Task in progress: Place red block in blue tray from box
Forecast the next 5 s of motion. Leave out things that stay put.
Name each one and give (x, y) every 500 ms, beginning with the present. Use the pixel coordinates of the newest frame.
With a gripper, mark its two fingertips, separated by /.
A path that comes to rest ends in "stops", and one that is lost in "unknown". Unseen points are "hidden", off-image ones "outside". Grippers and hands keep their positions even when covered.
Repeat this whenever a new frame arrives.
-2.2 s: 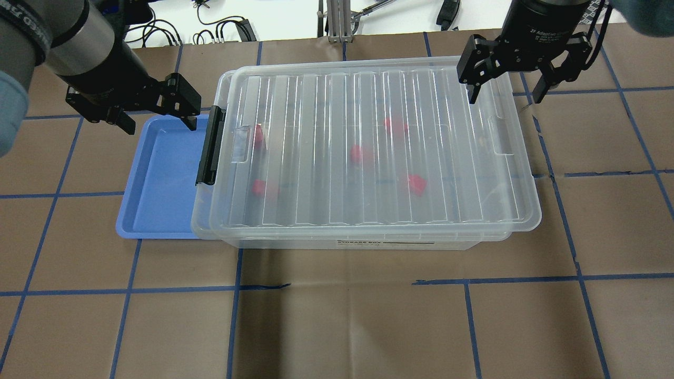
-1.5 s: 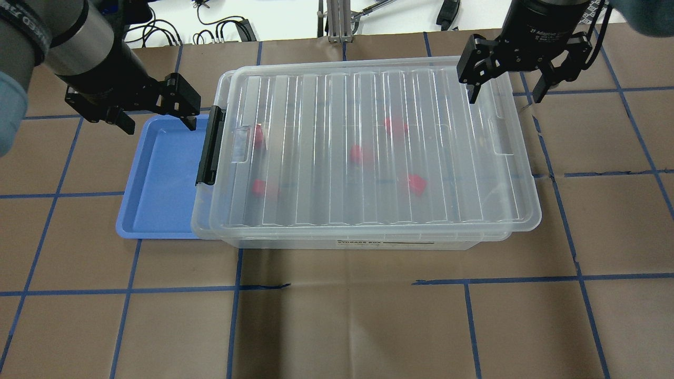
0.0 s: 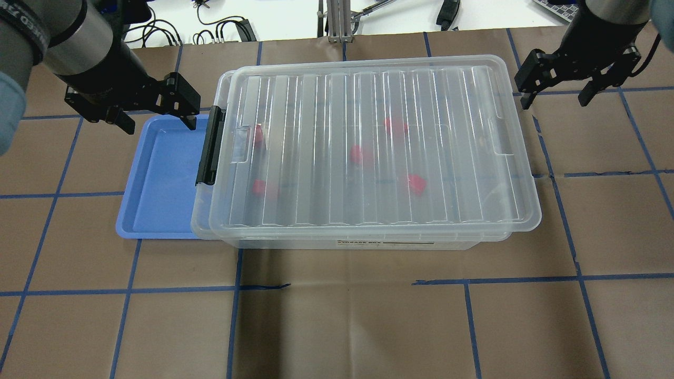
clear plastic box lid: (371, 145) (371, 145) (371, 145) (374, 145) (377, 145) (389, 145) (401, 145) (417, 144) (436, 144) (445, 144) (451, 143)
robot's left gripper: (136, 129)/(192, 124) (137, 129)/(193, 125) (137, 129)/(193, 124) (136, 129)/(192, 124) (136, 128)/(192, 124) (136, 129)/(192, 124) (136, 130)/(192, 126) (137, 130)/(193, 126) (137, 130)/(193, 127) (149, 139)/(201, 148) (174, 161)/(209, 191)
robot's right gripper: (526, 105)/(579, 102) (512, 131)/(561, 129) (508, 146)/(554, 145) (519, 148)/(566, 146) (523, 148)/(571, 146) (529, 148)/(576, 145) (542, 147)/(588, 143) (559, 147)/(605, 142) (576, 146)/(622, 138) (590, 144)/(636, 134) (599, 130)/(647, 119)

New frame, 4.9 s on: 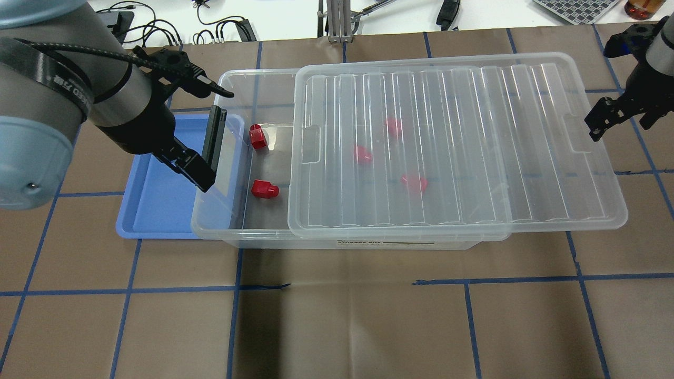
robot's left gripper: (169, 159)/(208, 185) (192, 156)/(206, 198) (211, 140)/(212, 183) (235, 138)/(233, 179) (257, 137)/(254, 176) (253, 140)/(252, 176) (257, 154)/(256, 188) (263, 164)/(262, 196) (264, 172)/(263, 202) (265, 179)/(264, 201) (265, 180)/(265, 192)
robot's right gripper: (596, 136)/(643, 125) (621, 88)/outside (582, 59)/(643, 54) (500, 63)/(560, 64) (472, 74)/(532, 78) (471, 85)/(531, 89) stops

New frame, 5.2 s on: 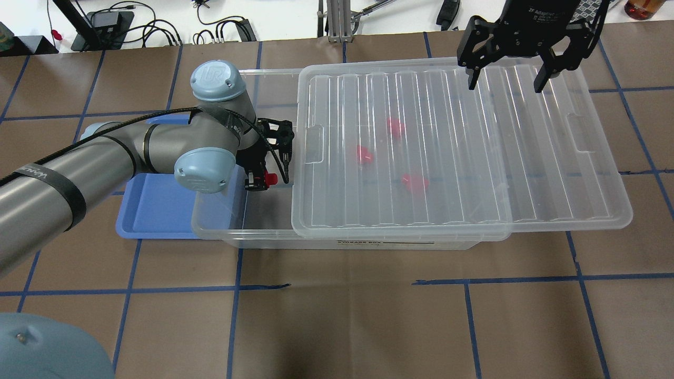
red block: (264, 179) (258, 161) (245, 140) (198, 135) (149, 131) (161, 148) (176, 166) (183, 176) stops
robot's left gripper: (263, 175)/(263, 187) (256, 159)/(256, 171) (245, 138)/(244, 152) (202, 126)/(201, 140) (147, 128)/(145, 142) (158, 142)/(155, 155) (179, 164)/(176, 176) (186, 175)/(184, 186) (185, 163)/(179, 188) (168, 141)/(160, 174) (142, 121)/(132, 158)
robot's right gripper: (473, 86)/(533, 89) (473, 86)/(533, 89) (473, 86)/(533, 89) (473, 86)/(533, 90) (479, 85)/(540, 88) (529, 77)/(588, 75) (599, 71)/(654, 65) (642, 86)/outside (638, 126)/outside (629, 144)/outside (619, 151)/(668, 154)

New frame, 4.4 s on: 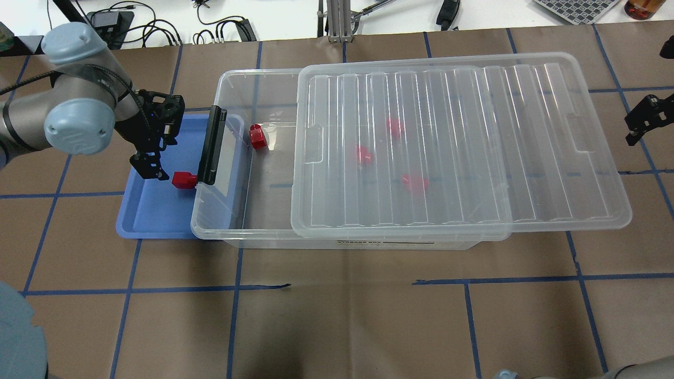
clear plastic box lid: (455, 143) (455, 143) (444, 144) (432, 144) (419, 144) (405, 145) (391, 145) (383, 145) (378, 145) (374, 145) (372, 145)
robot's left gripper: (172, 146)/(165, 178) (147, 124)/(138, 160) (137, 118)/(128, 159) (167, 116)/(176, 156) (193, 123)/(229, 150) (193, 129)/(245, 138) (184, 133)/(239, 129) stops
robot's right gripper: (631, 142)/outside (621, 151)/(670, 153) (610, 149)/(659, 153) (594, 147)/(641, 151) (576, 144)/(623, 148) (559, 142)/(607, 146) (549, 139)/(595, 145) (530, 138)/(576, 144) (528, 132)/(574, 137) (547, 96)/(598, 99) (553, 72)/(611, 75)

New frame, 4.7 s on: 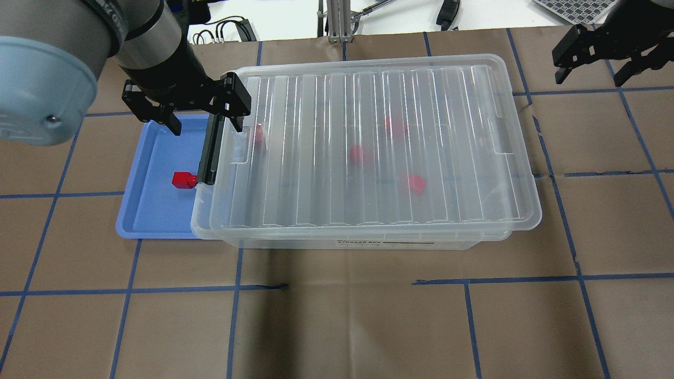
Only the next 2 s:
robot's left gripper: (182, 130)/(238, 126) (179, 129)/(235, 124) (167, 126)/(222, 120) stops
robot's right gripper: (558, 80)/(612, 83) (532, 68)/(592, 71) (487, 75)/(548, 80) (471, 81)/(532, 84) (471, 81)/(532, 84)

